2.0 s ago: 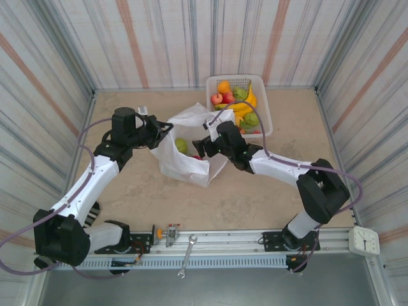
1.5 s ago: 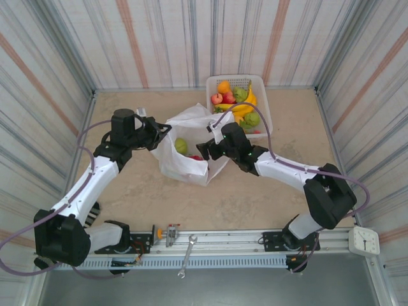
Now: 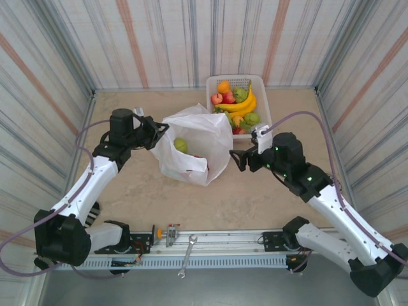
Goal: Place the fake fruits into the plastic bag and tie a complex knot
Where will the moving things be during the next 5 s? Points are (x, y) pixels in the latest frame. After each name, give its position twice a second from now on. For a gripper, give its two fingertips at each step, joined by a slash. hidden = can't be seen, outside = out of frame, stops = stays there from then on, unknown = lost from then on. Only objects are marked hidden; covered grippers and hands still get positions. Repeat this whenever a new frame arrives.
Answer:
green pear: (251, 119) (251, 119) (251, 119) (251, 119) (252, 119) (253, 115) (255, 109) (257, 104) (258, 110) (253, 125) (235, 146)
robot's right gripper: (231, 152)/(251, 141) (244, 129)/(264, 129) (240, 118)/(259, 117) (242, 113)/(258, 110) (244, 120)/(260, 117) (244, 124)/(257, 122) (245, 118)/(257, 117) (247, 109)/(258, 107) (251, 111)/(263, 109) (247, 129)/(260, 126) (229, 158)/(241, 152)

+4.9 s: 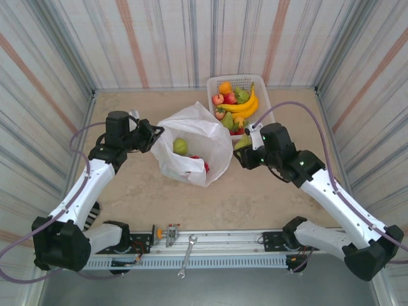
green pear: (243, 143) (208, 150) (191, 141) (191, 138) (192, 136) (194, 144) (194, 147) stops
robot's right gripper: (235, 152)/(247, 147) (203, 161)/(214, 154) (183, 147)/(193, 140) (185, 139)/(196, 134) (184, 139)/(197, 132) (183, 139)/(198, 132) (182, 141)/(199, 132) (188, 154)/(206, 142) (203, 162)/(222, 151) (215, 162)/(235, 151) (235, 141)/(257, 136)

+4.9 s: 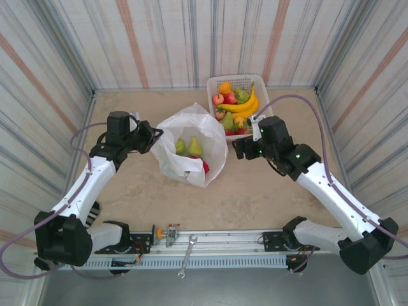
green pear: (228, 121) (227, 122) (227, 122) (227, 123) (228, 121) (230, 115) (233, 110) (235, 116) (242, 119) (240, 135) (214, 150)
robot's right gripper: (233, 144)/(255, 137) (233, 123)/(252, 123) (226, 115)/(241, 114) (221, 120)/(232, 119) (222, 120)/(230, 120) (226, 107)/(233, 106) (230, 103)/(237, 102) (232, 109)/(239, 109) (241, 109)/(247, 110) (245, 121)/(251, 122) (214, 150)/(219, 149)

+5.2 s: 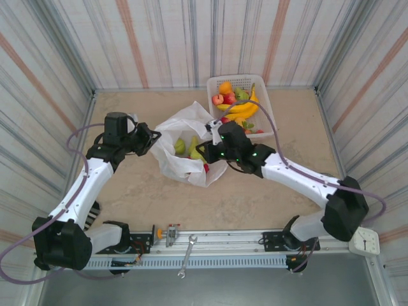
green pear: (199, 154) (198, 149) (204, 152) (207, 154) (208, 154) (209, 153) (211, 155) stops
robot's right gripper: (197, 148)/(203, 146) (188, 138)/(193, 135) (185, 137)/(196, 130) (185, 134)/(197, 127) (188, 142)/(200, 134) (203, 159)/(218, 150) (215, 160)/(235, 149) (243, 133)/(261, 130) (247, 124)/(262, 121) (242, 131)/(255, 128) (236, 131)/(246, 129)

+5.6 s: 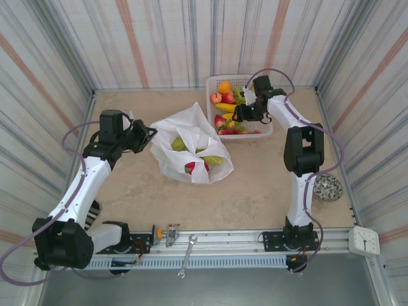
orange with leafy stem: (233, 125) (233, 125) (234, 124) (232, 124) (235, 116) (243, 108) (239, 123) (212, 150) (190, 152) (182, 152) (181, 153)
robot's right gripper: (233, 119)/(245, 118) (232, 117)/(245, 116) (225, 119)/(239, 119) (224, 123)/(233, 122) (227, 115)/(235, 114) (238, 102)/(247, 102) (239, 117)/(246, 116) (208, 157)/(213, 152) (184, 150)/(188, 144) (174, 151)/(179, 143) (175, 150)/(185, 136)

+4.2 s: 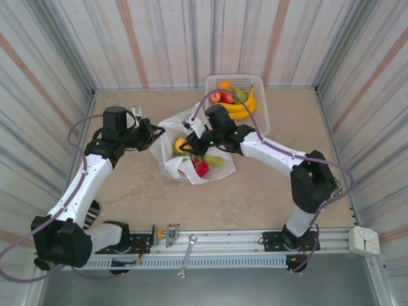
green pear: (196, 152) (196, 152) (196, 152) (196, 152) (196, 152) (197, 152) (197, 150) (197, 149) (196, 146) (196, 142) hidden
green pear: (212, 159) (212, 159) (212, 159) (212, 159) (212, 158) (212, 157) (211, 155) (211, 154) (209, 150) (207, 146) (207, 147)
orange with leafy stem: (184, 149) (180, 154) (181, 152) (182, 152) (183, 152) (183, 152) (183, 154) (183, 154) (184, 148) (185, 140) (189, 140)
red strawberry: (201, 168) (201, 168) (201, 168) (201, 168) (201, 168) (201, 168) (200, 168) (200, 168) (202, 163) (205, 159) hidden
robot's left gripper: (164, 131)/(164, 131) (163, 132)/(163, 132) (161, 132)/(161, 132) (160, 132)/(160, 132) (160, 132)/(160, 132) (157, 133)/(160, 130) (161, 132)/(169, 133) (179, 158)/(189, 165) (180, 157)/(180, 158) (169, 134)/(169, 135) (170, 117)/(170, 118)
robot's right gripper: (180, 148)/(185, 142) (171, 150)/(179, 139) (177, 146)/(189, 131) (204, 152)/(215, 132) (211, 157)/(214, 135) (211, 142)/(211, 142) (212, 133)/(212, 133) (214, 134)/(214, 134) (217, 134)/(217, 134) (230, 119)/(230, 119) (231, 119)/(231, 119)

